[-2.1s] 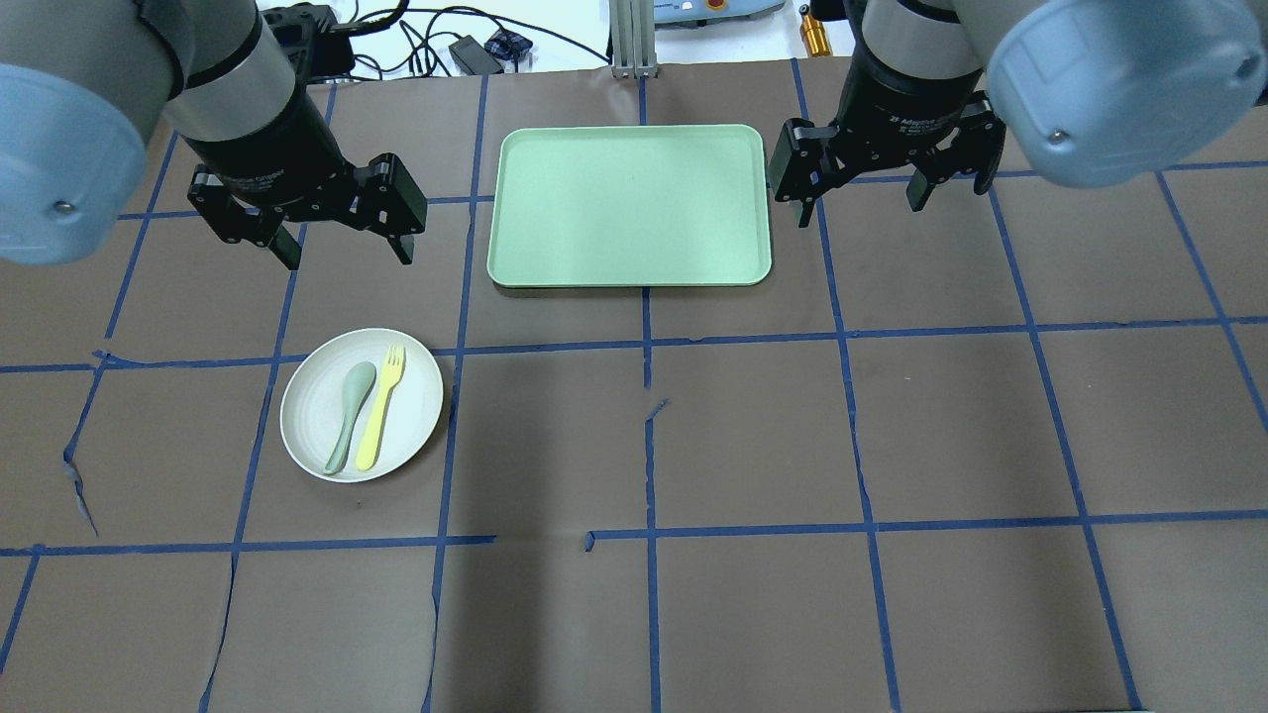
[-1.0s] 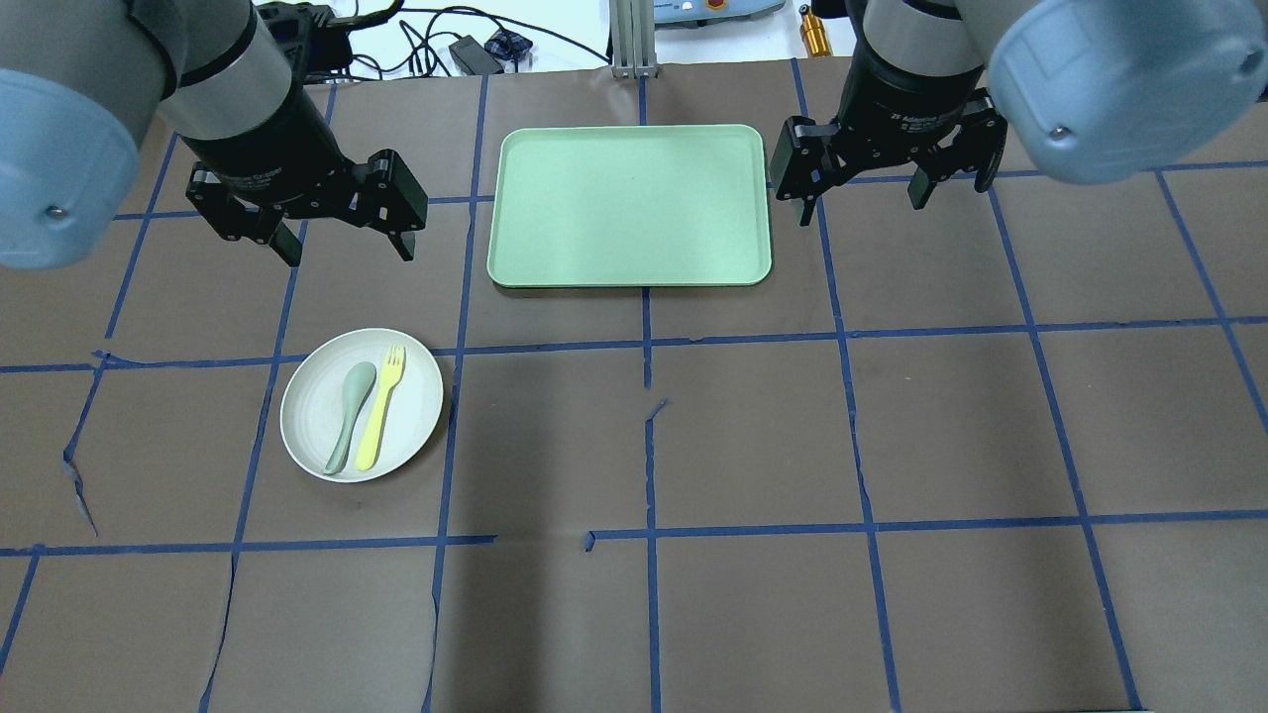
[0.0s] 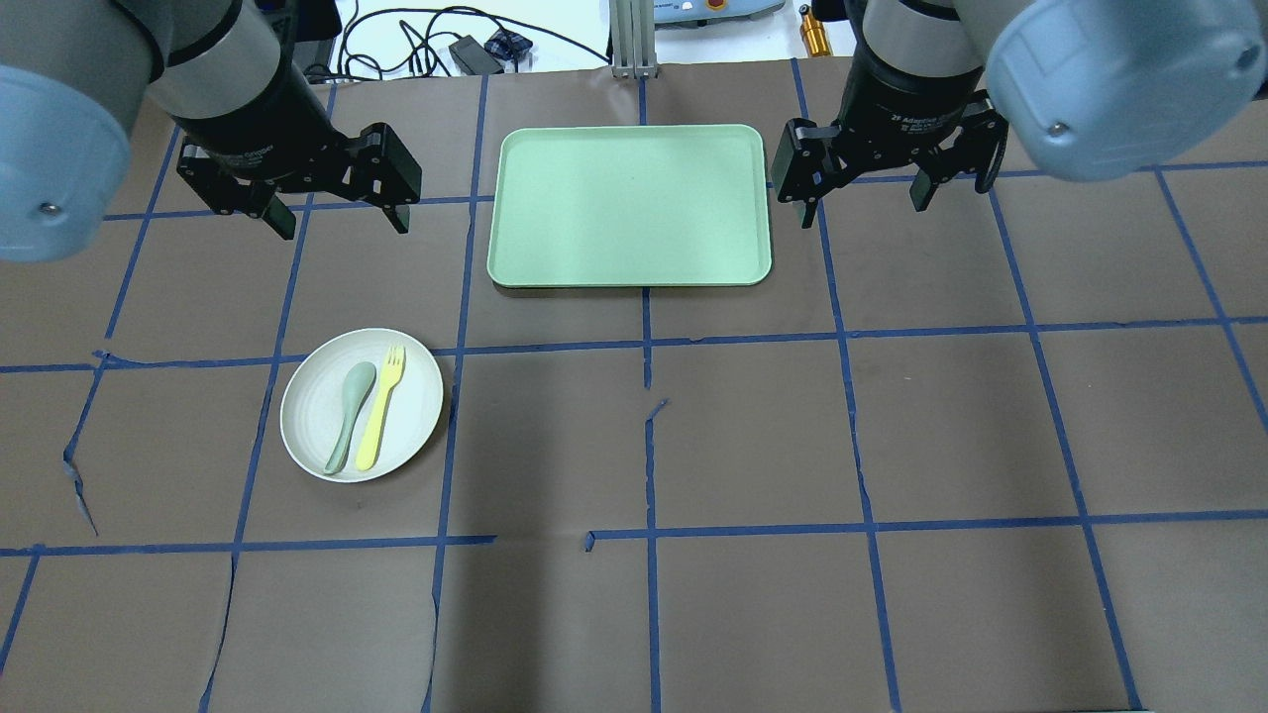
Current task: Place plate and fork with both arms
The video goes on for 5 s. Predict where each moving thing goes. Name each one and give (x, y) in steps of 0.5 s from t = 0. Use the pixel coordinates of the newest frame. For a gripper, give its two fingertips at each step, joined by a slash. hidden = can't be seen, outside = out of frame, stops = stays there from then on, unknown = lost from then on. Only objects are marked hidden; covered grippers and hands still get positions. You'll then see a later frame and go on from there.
white round plate: (361, 404) (361, 404) (361, 404) (361, 404) (360, 404) (368, 395) (420, 342) (529, 225) (606, 190) (624, 192) (621, 194)
yellow fork: (380, 408) (380, 408) (380, 408) (380, 408) (379, 408) (386, 399) (438, 346) (545, 227) (617, 194) (634, 194) (632, 196)
pale green spoon: (351, 414) (351, 414) (351, 414) (351, 414) (349, 414) (354, 404) (403, 351) (514, 235) (594, 202) (612, 204) (609, 204)
robot's left gripper: (297, 231)/(401, 224) (295, 242)/(396, 233) (265, 322)/(350, 312) (251, 403)/(320, 397) (262, 428)/(314, 423) (289, 423)/(297, 423) (336, 341)/(339, 340) (451, 234)/(453, 233) (536, 211)/(538, 210) (554, 212)/(557, 210) (497, 212)/(531, 198)

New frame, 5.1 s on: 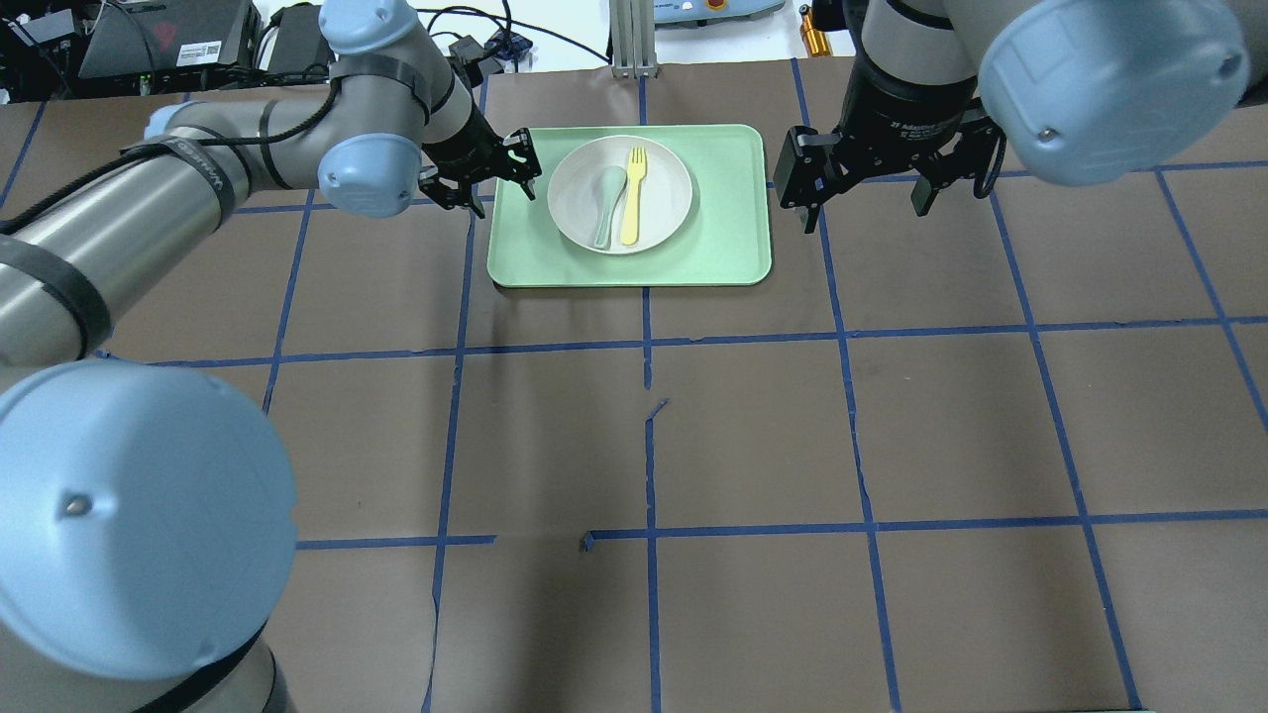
robot's left gripper: (485, 211)/(525, 195) (378, 226)/(463, 205) (339, 291)/(437, 270) (344, 282)/(444, 264) (349, 289)/(449, 276) stops
robot's right gripper: (810, 223)/(913, 208) (810, 221)/(912, 206) (803, 217)/(903, 203) (752, 171)/(839, 157) (680, 166)/(752, 156) (649, 174)/(715, 178) (624, 186)/(685, 196) (630, 215)/(674, 222) (635, 220)/(664, 225) (638, 208)/(657, 211) (644, 202)/(661, 204)

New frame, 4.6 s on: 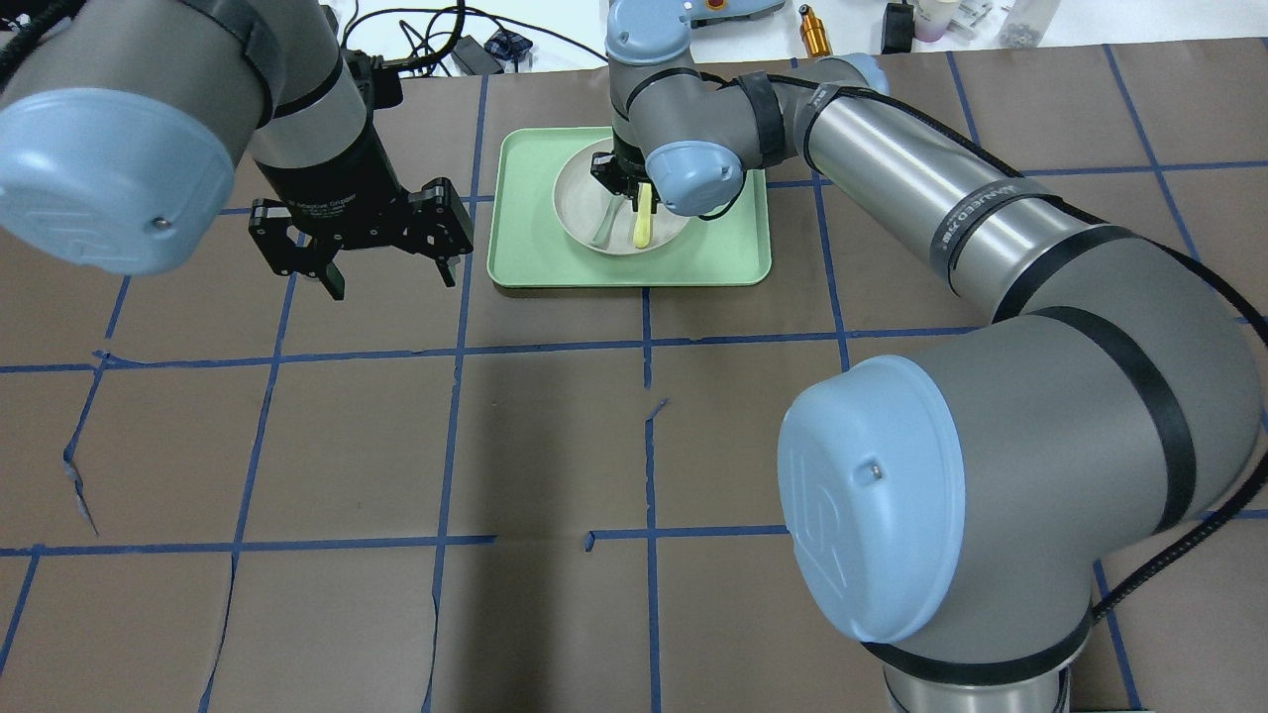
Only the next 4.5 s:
yellow fork: (644, 198) (644, 198) (644, 198) (644, 197) (644, 196) (687, 183) (725, 180) (729, 206) stops
robot's right gripper: (640, 203)/(657, 205) (642, 206)/(661, 207) (626, 212)/(669, 216) (633, 219)/(661, 222) (638, 218)/(654, 219) (666, 183)/(683, 184) (722, 203)/(738, 202) (722, 219)/(744, 218) (722, 184)/(790, 180) (799, 146)/(892, 141)

